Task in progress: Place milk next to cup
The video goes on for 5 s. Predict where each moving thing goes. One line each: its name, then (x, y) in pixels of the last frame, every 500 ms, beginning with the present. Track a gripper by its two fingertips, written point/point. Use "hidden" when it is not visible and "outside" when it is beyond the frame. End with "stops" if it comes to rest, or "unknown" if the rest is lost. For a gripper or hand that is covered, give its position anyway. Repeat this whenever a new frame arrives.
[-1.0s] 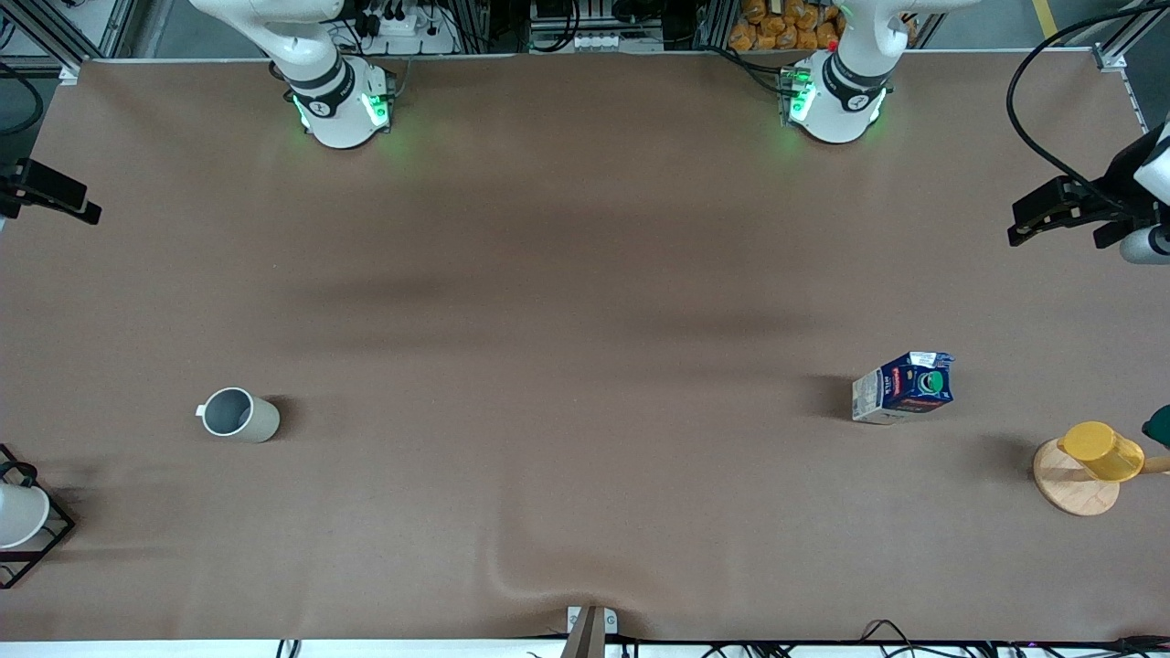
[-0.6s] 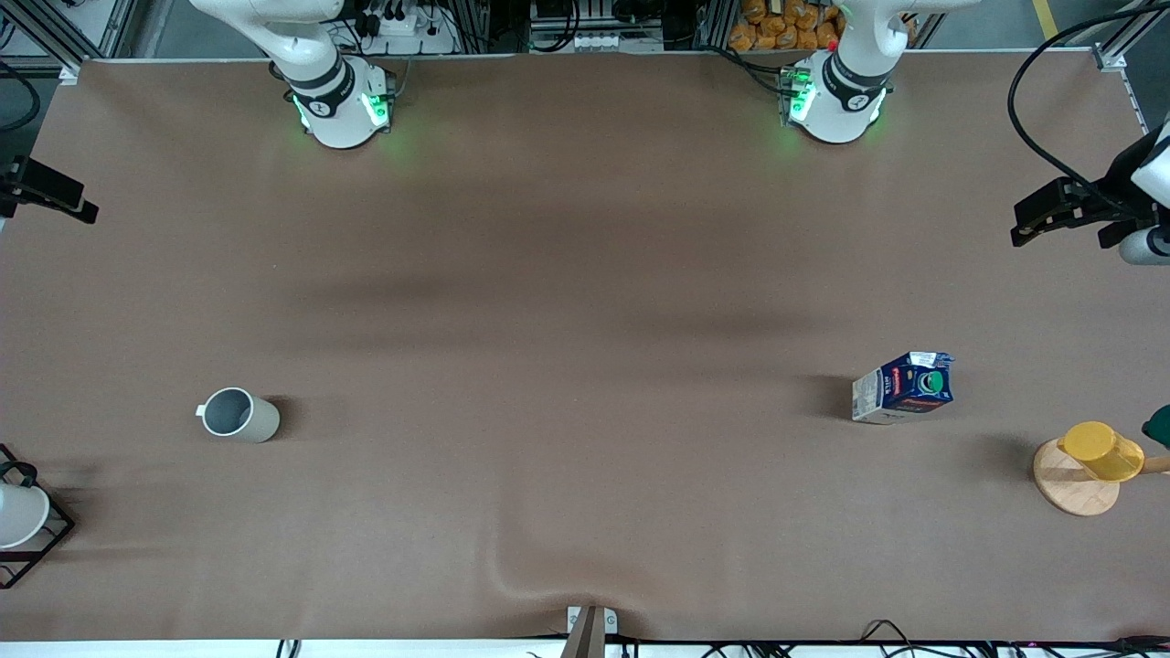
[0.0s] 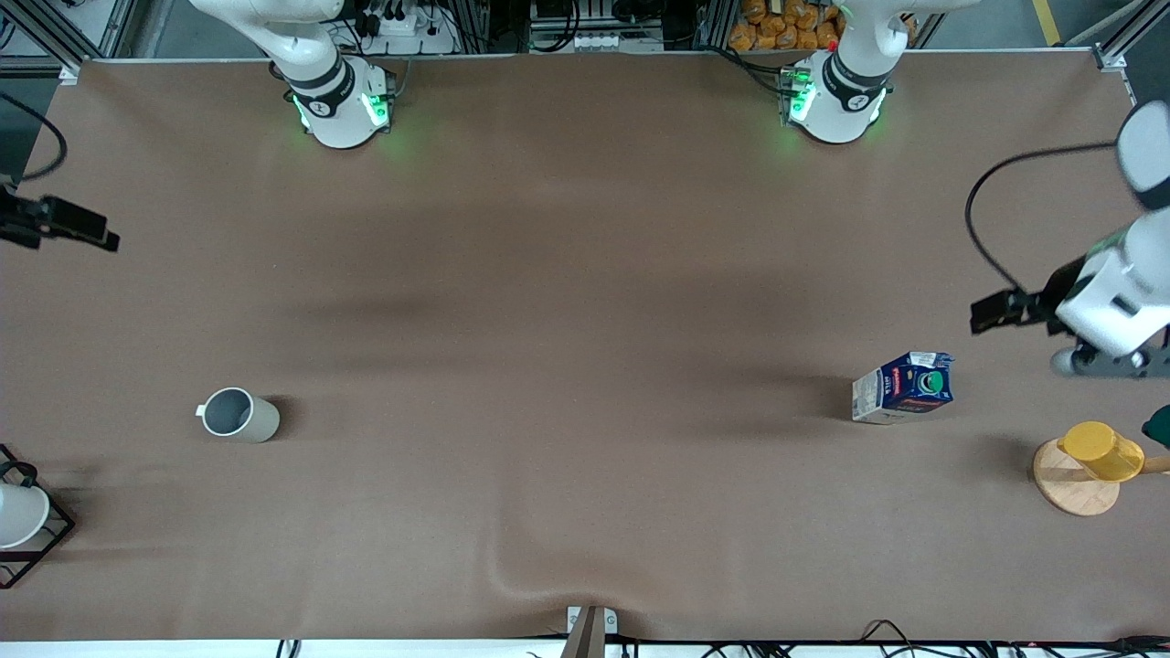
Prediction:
grey cup: (239, 415) (239, 415) (239, 415) (239, 415) (239, 415) (239, 415) (238, 416) (234, 429) (231, 444) (325, 448) (458, 410)
blue and white milk carton: (903, 387) (903, 387) (903, 387) (903, 387) (903, 387) (903, 389) (909, 398) (916, 393) (921, 383) (915, 360) (880, 342)
robot's left gripper: (977, 327)/(1047, 327) (932, 378)/(995, 379) (910, 381)/(970, 383) (901, 378)/(956, 380) (898, 381)/(941, 383) (906, 385)/(934, 386) (914, 390)/(941, 391) (923, 384)/(951, 386) (934, 372)/(964, 374) (925, 353)/(956, 352) (886, 333)/(916, 331)
robot's right gripper: (43, 241)/(116, 244) (75, 340)/(141, 326) (155, 387)/(212, 369) (202, 412)/(253, 395) (223, 412)/(271, 395) (230, 420)/(278, 404) (246, 420)/(266, 412) (256, 417)/(259, 416) (249, 430)/(252, 429) (333, 433)/(336, 431) (473, 391)/(476, 389)

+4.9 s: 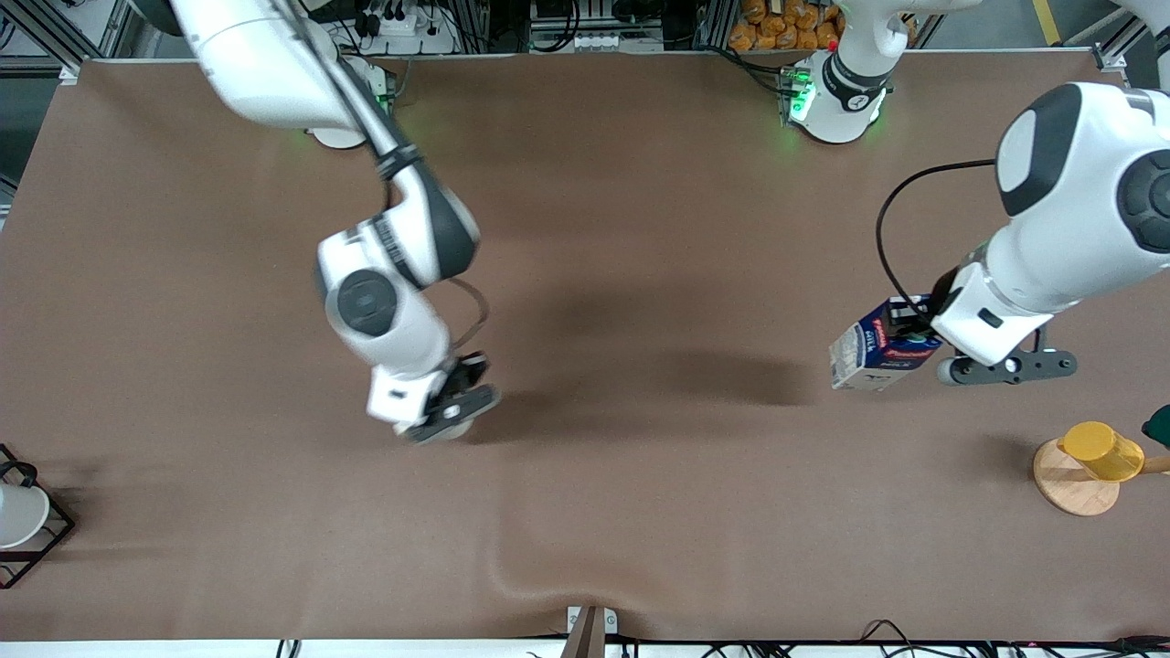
grey cup: (452, 411) (511, 401) (566, 372) (595, 362) stops
blue and white milk carton: (885, 344) (846, 331) (797, 319) (761, 311) (715, 305) (659, 300) (611, 298) (601, 298) stops
robot's left gripper: (893, 335)/(922, 333) (850, 323)/(879, 319) (802, 316)/(829, 309) (763, 307)/(790, 302) (718, 296)/(744, 292) (644, 286)/(670, 281) (601, 285)/(625, 282) (594, 293)/(619, 290) (576, 290)/(614, 287) (580, 298)/(638, 291) (814, 280)/(885, 266)
robot's right gripper: (457, 397)/(460, 396) (526, 386)/(529, 384) (580, 348)/(582, 346) (606, 350)/(616, 339) (592, 358)/(628, 322) (451, 378)/(505, 350) (334, 369)/(391, 344) (218, 362)/(278, 341) (162, 305)/(229, 285) (101, 253)/(172, 236) (60, 240)/(135, 227)

